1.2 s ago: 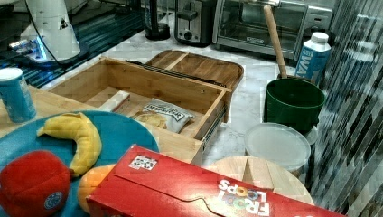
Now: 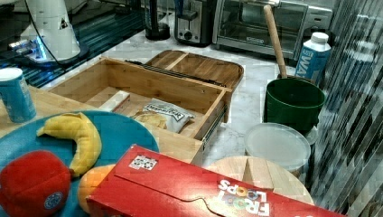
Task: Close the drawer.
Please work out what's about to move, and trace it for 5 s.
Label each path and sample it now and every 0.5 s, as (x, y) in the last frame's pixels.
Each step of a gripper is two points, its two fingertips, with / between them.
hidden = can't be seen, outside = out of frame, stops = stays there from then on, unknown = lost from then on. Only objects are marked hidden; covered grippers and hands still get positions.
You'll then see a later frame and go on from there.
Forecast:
wooden drawer with black handle: (144, 103) (144, 103) (144, 103) (144, 103) (143, 103) (140, 106) (130, 113) (111, 127) (100, 135) (91, 142) (86, 146)
white snack bag: (162, 117) (162, 117) (162, 117) (162, 117) (160, 119) (157, 121) (155, 123) hidden hidden hidden hidden
slim white box: (113, 105) (113, 105) (113, 105) (113, 105) (111, 106) (108, 108) (106, 110) hidden hidden hidden hidden
robot gripper: (180, 14)/(181, 15) (184, 26)/(186, 26) (189, 37)/(191, 37) (186, 53)/(188, 54) (178, 68)/(180, 68) (169, 74)/(171, 74) (160, 83)/(162, 84) (152, 97)/(155, 98) (145, 106)/(148, 107) (137, 113)/(141, 114) (133, 117)/(136, 119)

